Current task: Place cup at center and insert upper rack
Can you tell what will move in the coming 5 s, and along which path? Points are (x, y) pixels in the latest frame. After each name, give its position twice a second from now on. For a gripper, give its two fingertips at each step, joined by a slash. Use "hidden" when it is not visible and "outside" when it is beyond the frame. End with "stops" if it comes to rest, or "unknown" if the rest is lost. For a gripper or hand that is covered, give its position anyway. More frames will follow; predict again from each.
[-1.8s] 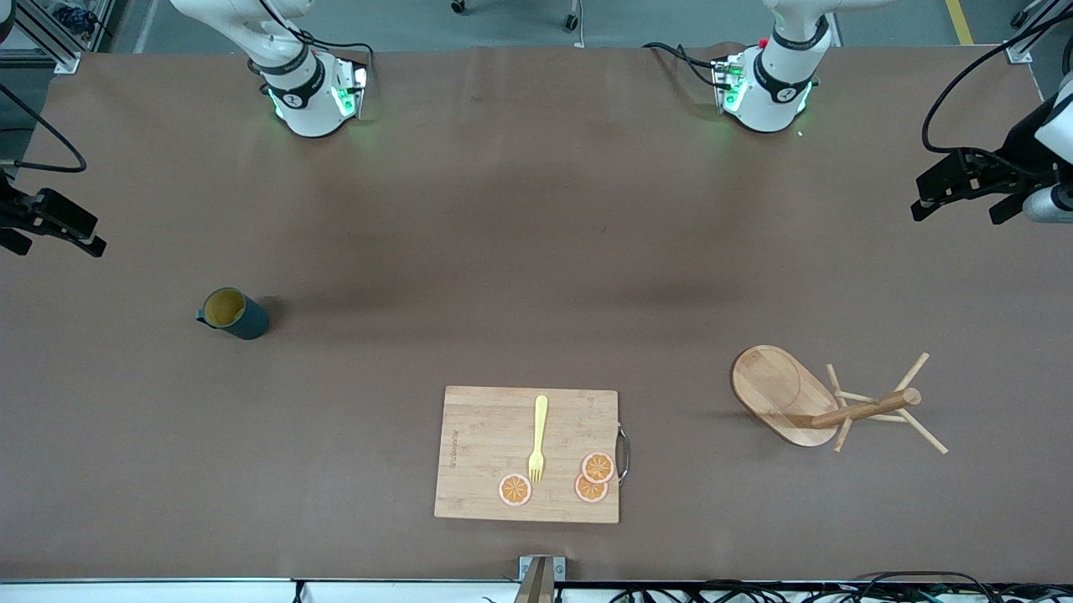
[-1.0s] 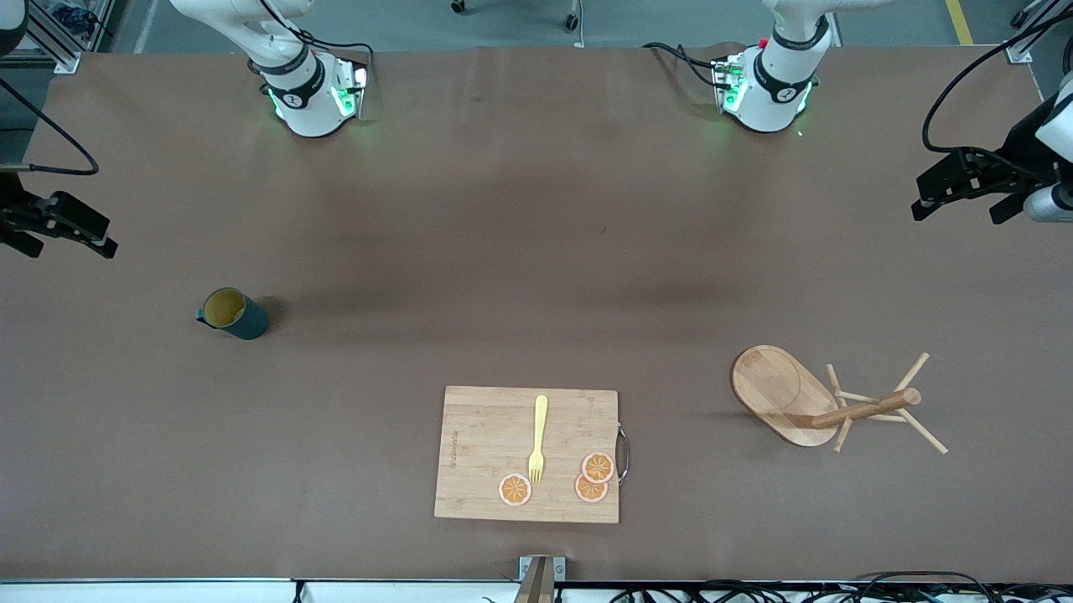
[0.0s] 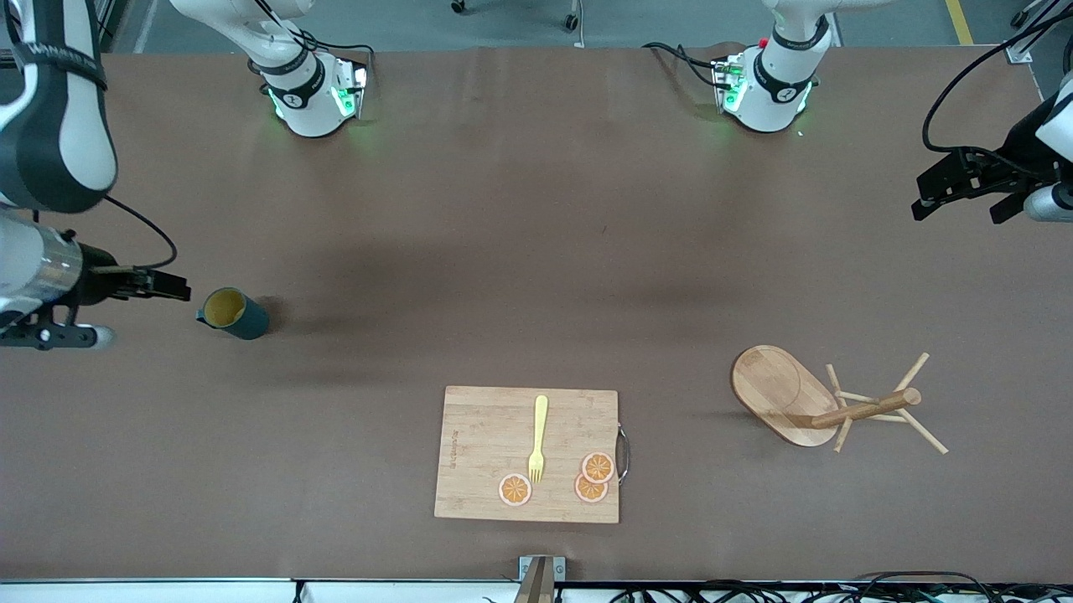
dark teal mug: (235, 313) (235, 313) (235, 313) (235, 313) (235, 313) (236, 315) (290, 321) hidden hidden hidden hidden
robot's right gripper: (130, 292)/(186, 293) (186, 306)/(237, 309) (213, 308)/(260, 311) (227, 310)/(268, 313) (241, 310)/(260, 312) (246, 312)/(249, 312) (302, 316)/(305, 316) (434, 302)/(436, 302) (526, 290)/(528, 290) (584, 261)/(586, 261) (594, 256)/(596, 256)

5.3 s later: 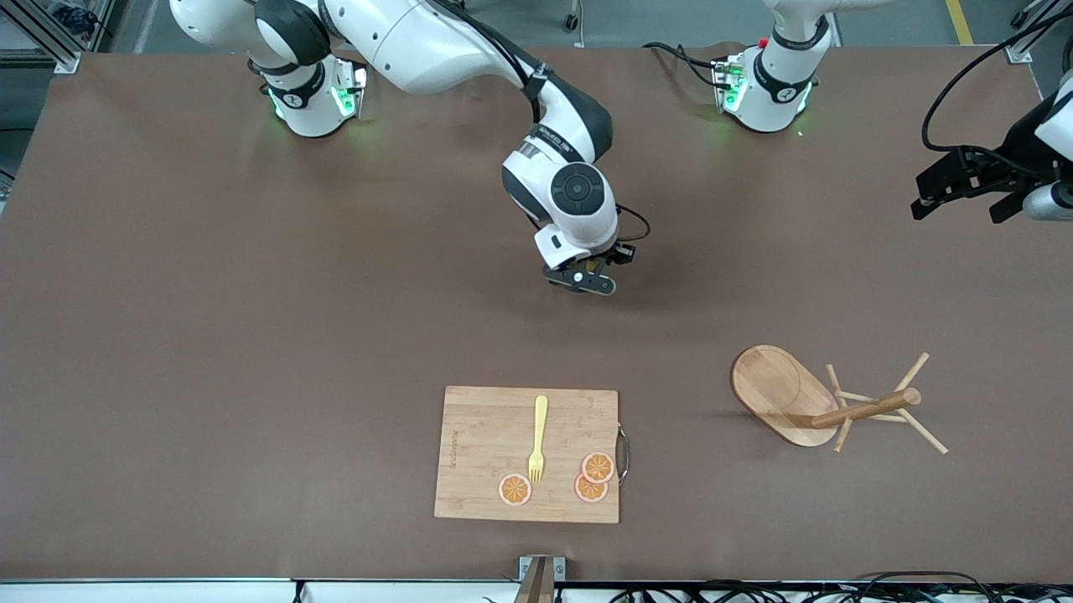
robot's left gripper: (916, 215)/(988, 218) (901, 208)/(971, 214) (788, 169)/(858, 175) (624, 129)/(691, 132) (507, 146)/(566, 139) (486, 176)/(535, 163) (500, 219)/(542, 206) (508, 243)/(548, 230) (514, 253)/(553, 241) (518, 261)/(548, 251) (519, 270)/(549, 261)
robot's right gripper: (593, 255)/(608, 260) (557, 262)/(601, 280) (316, 308)/(368, 331) (115, 324)/(172, 337) (4, 305)/(74, 308) (16, 288)/(87, 290) (17, 242)/(86, 244) (29, 251)/(98, 252) (40, 256)/(108, 256) (65, 262)/(133, 259) (48, 261)/(120, 260)

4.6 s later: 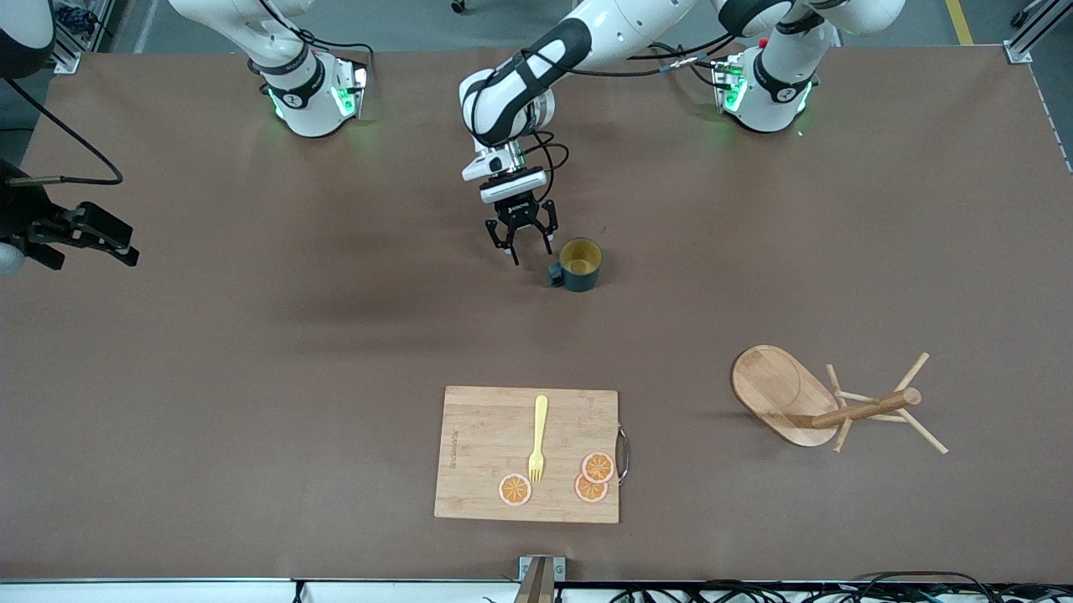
dark teal mug: (578, 265) (578, 265) (578, 265) (580, 268) (573, 273) (568, 278) (564, 281) (584, 292) (622, 310) (671, 332) (732, 356)
robot's left gripper: (519, 263)/(549, 253) (518, 272)/(549, 263) (523, 285)/(553, 276) (529, 291)/(556, 282) (539, 293)/(554, 288) (546, 295)/(548, 294) (535, 296)/(538, 295) (537, 307)/(539, 305) (574, 326)/(576, 324) (641, 367)/(641, 364) (725, 402)/(725, 399)

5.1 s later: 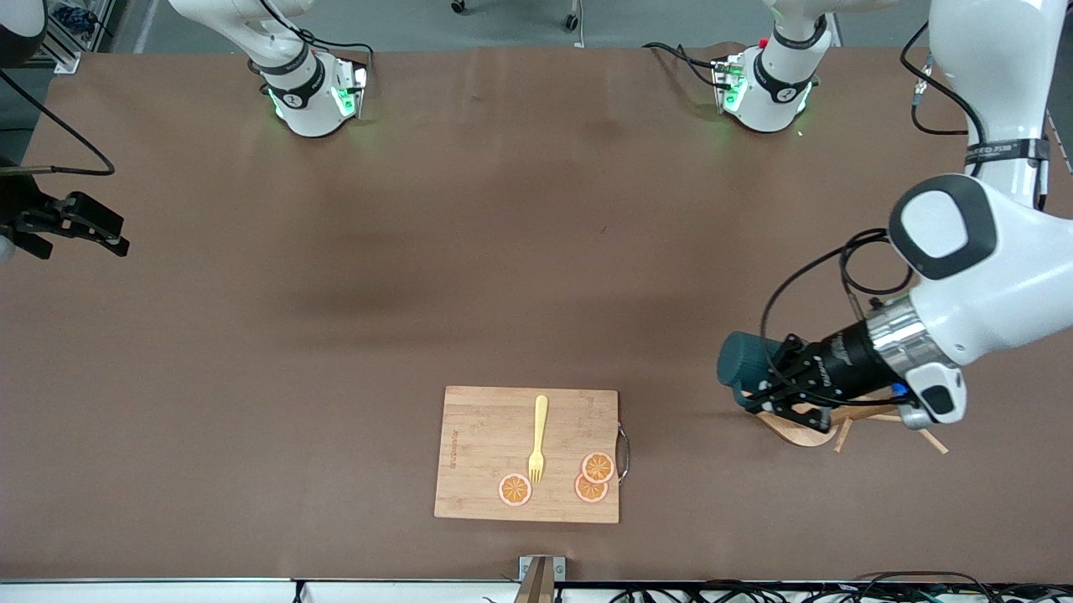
dark teal mug: (749, 363) (787, 377) (802, 383) (812, 388) (819, 396) (827, 403) (834, 402) stops
robot's left gripper: (748, 409)/(747, 405) (794, 421)/(793, 418) (805, 428)/(804, 424) (822, 431)/(821, 428) (838, 434)/(836, 431) (854, 451)/(842, 422) (919, 448)/(887, 389) (932, 348)/(936, 301) (945, 291)/(996, 273) (935, 251)/(1002, 253) (939, 216)/(1011, 221)

